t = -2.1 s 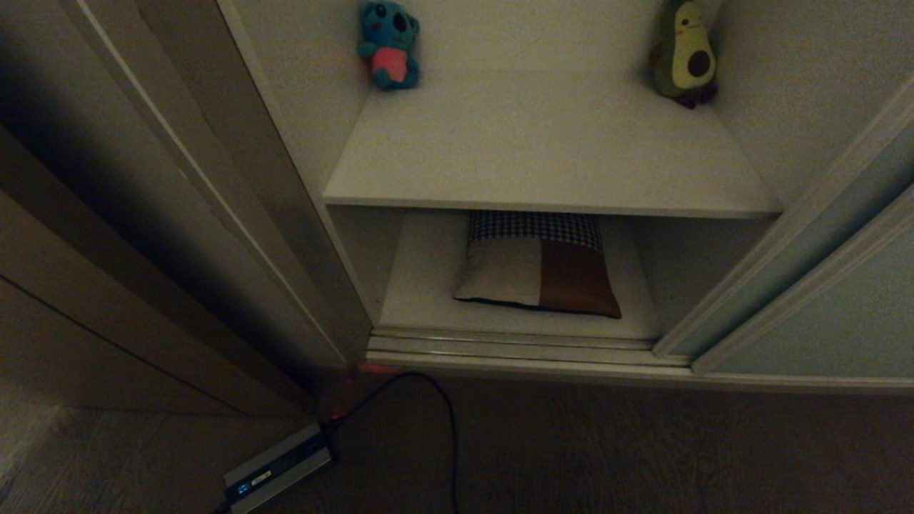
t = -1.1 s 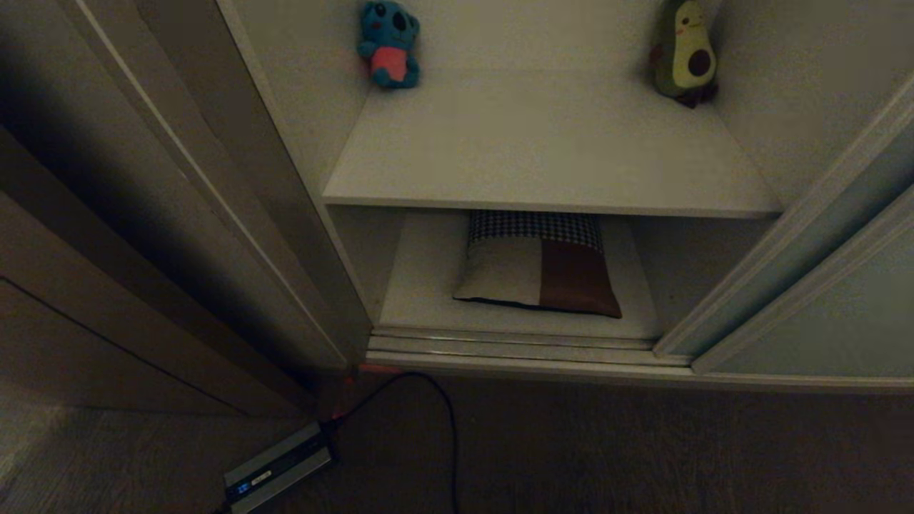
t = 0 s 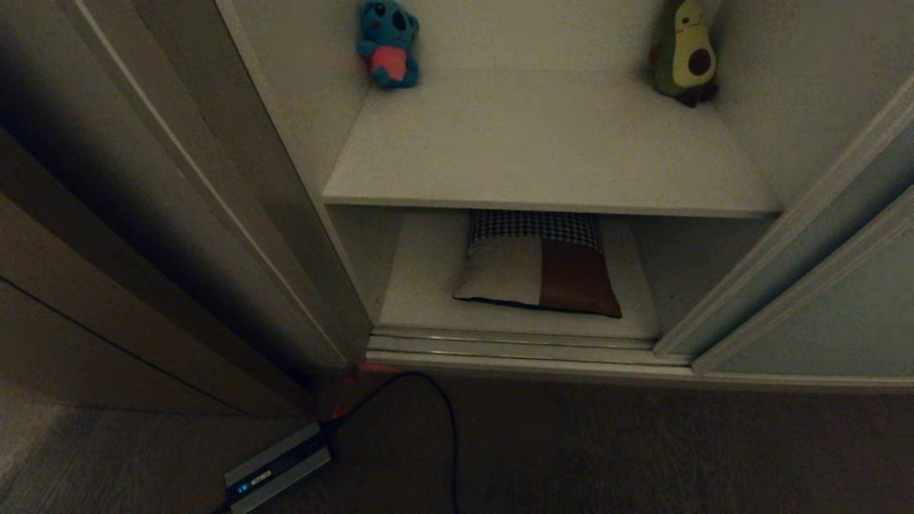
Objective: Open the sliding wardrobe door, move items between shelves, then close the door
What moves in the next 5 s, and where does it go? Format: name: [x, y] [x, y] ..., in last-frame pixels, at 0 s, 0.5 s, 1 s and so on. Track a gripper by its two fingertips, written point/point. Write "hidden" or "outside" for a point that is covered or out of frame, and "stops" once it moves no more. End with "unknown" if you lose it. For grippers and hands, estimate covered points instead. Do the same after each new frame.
frosted glass sliding wardrobe door: [838, 313] [838, 313] [838, 313] [838, 313] [838, 313] [829, 291] [820, 269] [810, 247] [794, 223] [785, 213] [780, 210]
robot's right gripper: outside outside outside outside outside outside outside outside outside outside [862, 16]/[863, 17]

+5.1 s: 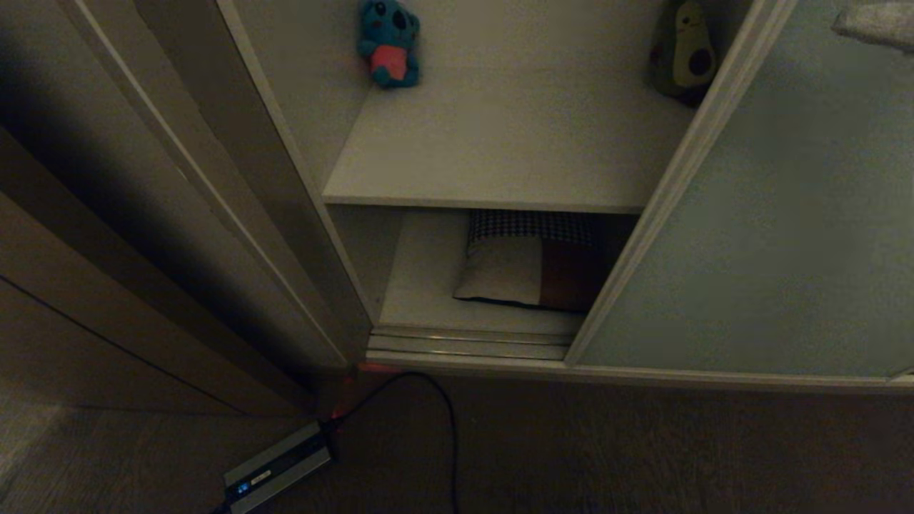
frosted glass sliding wardrobe door: [780, 210] [780, 210] [780, 210] [779, 209] [768, 205] [747, 197] [730, 191] [719, 188] stops
robot's right gripper: [851, 20]/[852, 21] [806, 32]/[807, 33] [795, 37]/[796, 37] [779, 43]/[780, 44] [734, 43]/[734, 44] [649, 58]/[650, 58] [827, 37]/[827, 38] outside outside stops

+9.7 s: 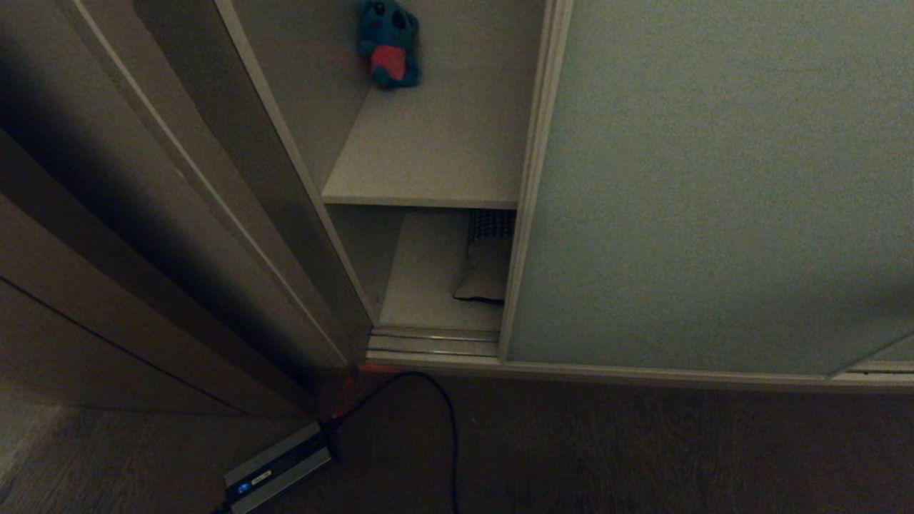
robot's right gripper: outside outside outside outside outside [900, 232]/[900, 232] [852, 182]/[852, 183] [856, 127]/[855, 128] [777, 53]/[778, 54] outside [600, 23]/[602, 23]

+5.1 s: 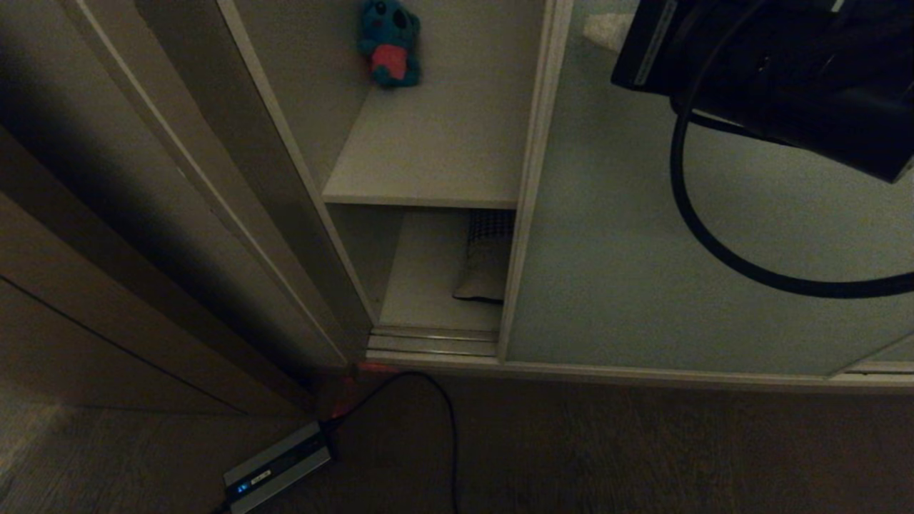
frosted glass sliding wardrobe door: [715, 187] [712, 185] [703, 183] [663, 177] [624, 171] [595, 165] [567, 160] [582, 163] [590, 164] stops
robot's right gripper: [595, 27]/[597, 28] [572, 47]/[573, 48] [546, 43]/[547, 44] [444, 23]/[446, 23] outside [753, 30]/[755, 30] outside outside outside outside outside

